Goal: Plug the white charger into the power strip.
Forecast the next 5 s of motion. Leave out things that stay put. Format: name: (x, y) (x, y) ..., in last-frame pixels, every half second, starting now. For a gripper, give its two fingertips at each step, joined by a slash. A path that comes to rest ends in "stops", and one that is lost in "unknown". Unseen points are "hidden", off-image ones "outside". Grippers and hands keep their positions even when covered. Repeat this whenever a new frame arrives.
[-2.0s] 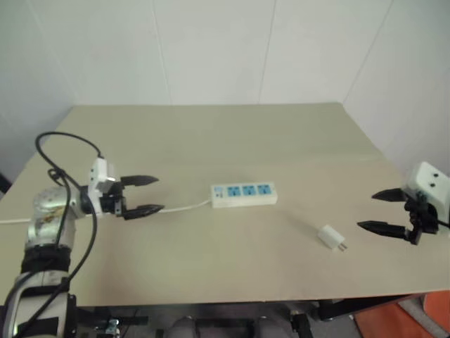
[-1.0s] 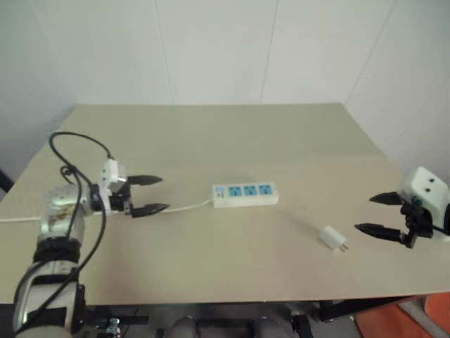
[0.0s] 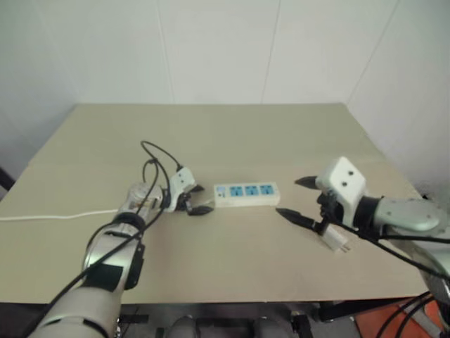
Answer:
white power strip with blue sockets: (244, 194) (244, 194) (243, 203) (242, 215) (242, 215) (242, 215) (242, 215) (242, 213) (243, 215) (249, 223) (256, 230)
left gripper: (205, 189)/(214, 209) (207, 198)/(210, 201) (204, 207)/(208, 214) (202, 223)/(207, 233) (188, 191)/(193, 219) (207, 191)/(212, 218) (214, 198)/(220, 224) (216, 202)/(223, 226) (217, 204)/(223, 227) (222, 210)/(227, 234) (230, 215)/(232, 241)
right gripper: (294, 182)/(275, 209) (289, 185)/(271, 212) (285, 190)/(268, 216) (278, 196)/(262, 222) (278, 196)/(264, 221) (283, 192)/(266, 218) (286, 193)/(269, 218) (289, 193)/(271, 218) (305, 191)/(285, 214) (332, 198)/(311, 217) (337, 218)/(319, 235)

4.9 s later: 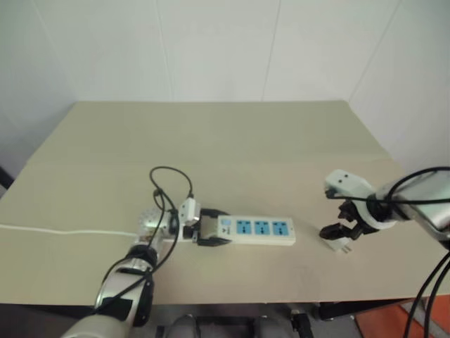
white power strip with blue sockets: (256, 230) (255, 229) (255, 229) (252, 228) (243, 223) (237, 226) (235, 226) (234, 227) stops
white charger: (335, 239) (335, 239) (336, 238) (327, 222) (261, 181) (226, 198) (222, 207) (221, 212) (221, 213) stops
left gripper: (230, 215)/(232, 241) (229, 215)/(231, 241) (229, 215)/(231, 241) (226, 214)/(229, 240) (216, 210)/(221, 235) (210, 212)/(215, 237) (209, 214)/(214, 238) (208, 215)/(213, 239) stops
right gripper: (338, 217)/(319, 234) (334, 221)/(316, 238) (331, 225)/(318, 237) (319, 213)/(310, 223) (257, 171)/(251, 183) (222, 186)/(219, 197) (218, 195)/(215, 206) (217, 200)/(214, 211) (217, 202)/(214, 213) (216, 204)/(214, 215) (214, 206)/(213, 216)

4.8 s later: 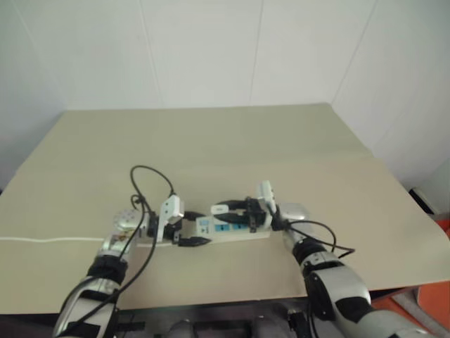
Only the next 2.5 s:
left gripper: (207, 215)/(212, 240) (203, 218)/(209, 242) (200, 220)/(206, 244) (201, 221)/(207, 247) (195, 214)/(199, 244) (183, 204)/(184, 236)
right gripper: (215, 205)/(214, 215) (213, 207)/(211, 218) (213, 207)/(211, 221) (219, 206)/(218, 226) (238, 199)/(238, 226) (256, 192)/(255, 220)

